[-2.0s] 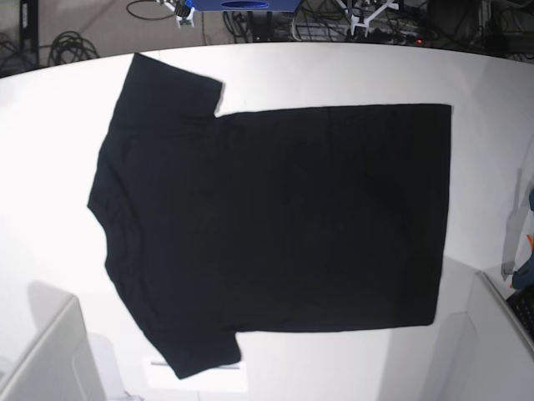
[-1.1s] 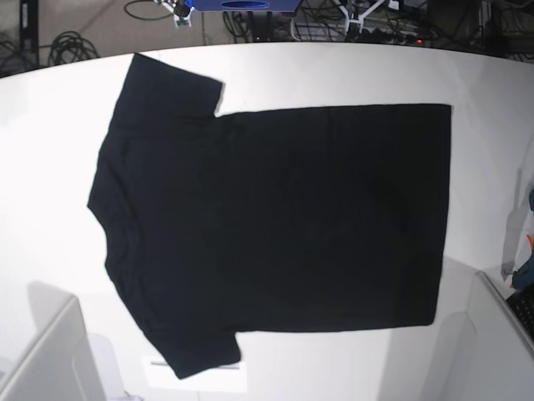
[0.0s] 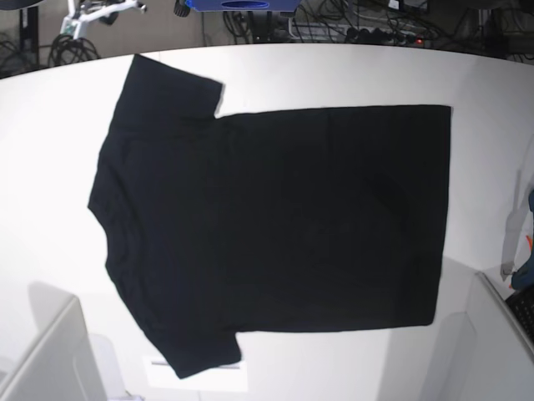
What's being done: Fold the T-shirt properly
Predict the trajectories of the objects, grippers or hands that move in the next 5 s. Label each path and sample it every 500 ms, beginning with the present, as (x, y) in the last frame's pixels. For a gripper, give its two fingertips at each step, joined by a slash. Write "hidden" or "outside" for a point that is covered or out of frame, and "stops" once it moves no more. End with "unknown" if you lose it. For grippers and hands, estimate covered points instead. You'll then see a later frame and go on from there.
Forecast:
black T-shirt: (264, 217) (264, 217) (264, 217) (264, 217) (264, 217) (264, 217) (264, 217) (264, 217) (264, 217) (264, 217) (282, 189)
robot's left gripper: outside (476, 19)/(476, 19) (488, 39)/(460, 41) (466, 46)/(438, 45) (493, 78)/(465, 78) (508, 92)/(482, 95) (480, 92)/(455, 96) (466, 109)/(443, 115) (449, 122)/(426, 127) (430, 129)/(429, 129) (453, 85)/(452, 85)
robot's right gripper: (106, 28)/(106, 28) (112, 98)/(103, 89) (124, 127)/(118, 117) (89, 122)/(80, 105) (120, 117)/(108, 102) (130, 117)/(118, 106) (127, 107)/(126, 107) (128, 107)/(127, 107) (128, 108)/(127, 107) (127, 108)/(127, 108) (131, 89)/(130, 89)

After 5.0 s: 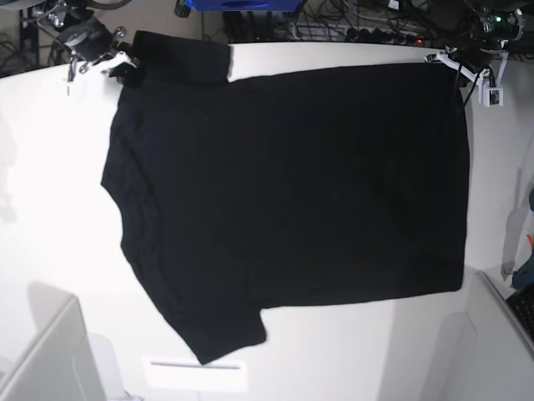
black T-shirt: (282, 189) (289, 203) (290, 216) (289, 229) (287, 232) stops
robot's left gripper: (453, 85)/(452, 85) (461, 93)/(460, 93) (469, 118)/(468, 118) (476, 154)/(474, 154) (467, 173)/(466, 174) (463, 193)/(463, 194) (458, 201)/(458, 202) (492, 178)/(473, 206) (479, 152)/(463, 172) (466, 151)/(454, 174) (467, 160)/(458, 183)
robot's right gripper: (131, 89)/(130, 89) (122, 141)/(121, 141) (123, 189)/(123, 189) (135, 210)/(134, 210) (145, 227)/(145, 227) (153, 246)/(153, 245) (155, 244)/(153, 242) (142, 240)/(128, 229) (116, 174)/(106, 160) (123, 183)/(114, 162) (127, 194)/(118, 174)

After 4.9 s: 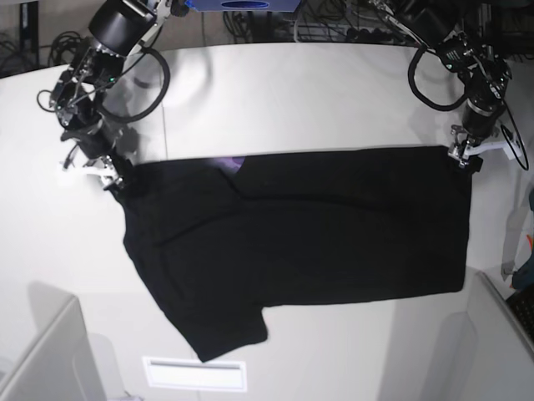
black T-shirt: (288, 236) (289, 234) (284, 180) (283, 168) (282, 155) stops
robot's left gripper: (467, 158)/(457, 181) (457, 158)/(457, 159) (465, 114)/(464, 115) (466, 91)/(465, 91) (480, 78)/(464, 94) (517, 102)/(500, 119) (497, 130)/(496, 130) (503, 133)/(502, 134) (503, 134)/(502, 134) (508, 131)/(507, 132) (519, 193)/(498, 206)
robot's right gripper: (126, 192)/(117, 172) (118, 178)/(117, 177) (105, 120)/(104, 119) (103, 92)/(102, 90) (90, 99)/(81, 79) (111, 182)/(95, 168) (148, 270)/(127, 256) (164, 261)/(141, 251) (162, 257)/(148, 252) (167, 255)/(164, 254) (167, 255)/(166, 255)

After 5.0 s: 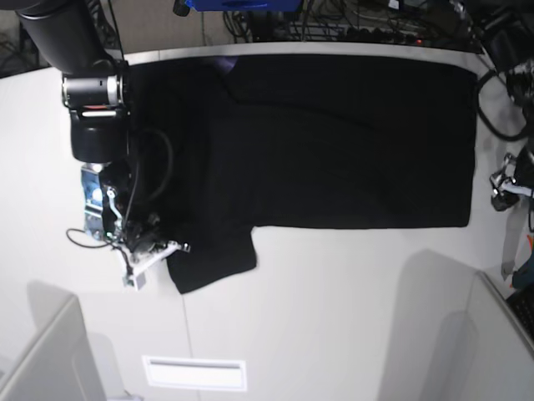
black T-shirt: (282, 152) (282, 152) (281, 152) (279, 151) (278, 151) (279, 137) (281, 122) (282, 111) stops
robot's left gripper: (519, 193)/(498, 206) (481, 221)/(458, 233) (466, 226)/(446, 235) (449, 229)/(448, 230) (463, 214)/(462, 214) (484, 176)/(483, 176) (476, 149)/(474, 149) (473, 125)/(472, 125) (471, 117)/(469, 116) (470, 110)/(469, 109) (506, 118)/(480, 117)
robot's right gripper: (167, 255)/(166, 255) (168, 255)/(167, 255) (168, 254)/(167, 254) (164, 255)/(163, 254) (148, 267)/(147, 267) (120, 233)/(119, 233) (113, 170)/(112, 170) (120, 136)/(119, 136) (122, 125)/(121, 125) (127, 114)/(123, 113) (123, 130)/(107, 125)

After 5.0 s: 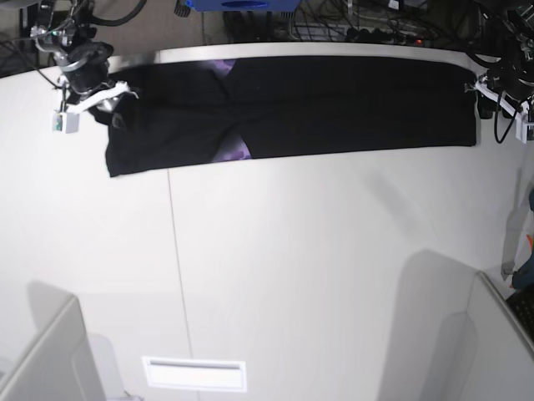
black T-shirt: (283, 109) (283, 110) (283, 112) (280, 118) (271, 138) (269, 145) (270, 145) (273, 143) (277, 141) (256, 142) (247, 142)
robot's left gripper: (501, 117)/(482, 117) (455, 106)/(455, 106) (467, 125)/(467, 125) (459, 115)/(459, 115) (430, 151)/(430, 151) (473, 171)/(472, 171) (469, 149)/(436, 159) (440, 150)/(437, 151) (448, 162)/(445, 162) (346, 157)/(342, 156) (317, 153)/(313, 153)
robot's right gripper: (122, 134)/(107, 129) (111, 139)/(111, 139) (92, 152)/(91, 152) (140, 134)/(140, 134) (127, 165)/(127, 165) (125, 182)/(125, 182) (126, 177)/(126, 177) stops

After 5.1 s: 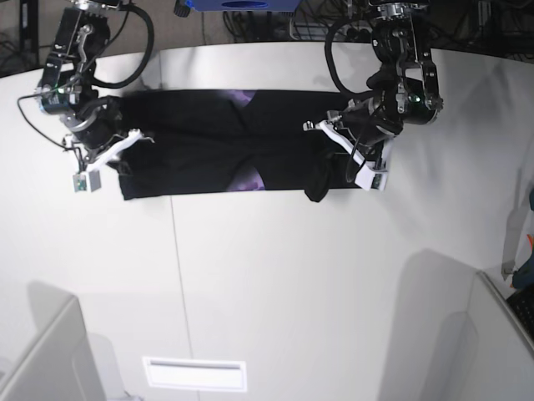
black T-shirt: (247, 142) (247, 142) (251, 142) (251, 142) (251, 142) (251, 143) (251, 148) (259, 150) (266, 152) stops
robot's left gripper: (317, 153)/(314, 153) (317, 155)/(314, 155) (298, 159)/(275, 154) (477, 139)/(476, 139) (455, 124)/(454, 124) (425, 126)/(425, 126) (369, 153)/(369, 153) (319, 160)/(319, 160) (327, 155)/(327, 155) (339, 145)/(339, 145) (410, 117)/(410, 117)
robot's right gripper: (129, 179)/(129, 179) (129, 179)/(128, 179) (130, 179)/(130, 179) (115, 193)/(92, 181) (143, 165)/(121, 153) (166, 160)/(142, 150) (143, 165)/(140, 164) (180, 183)/(175, 183) (256, 170)/(252, 171) (275, 173)/(271, 173) (276, 172)/(272, 172)

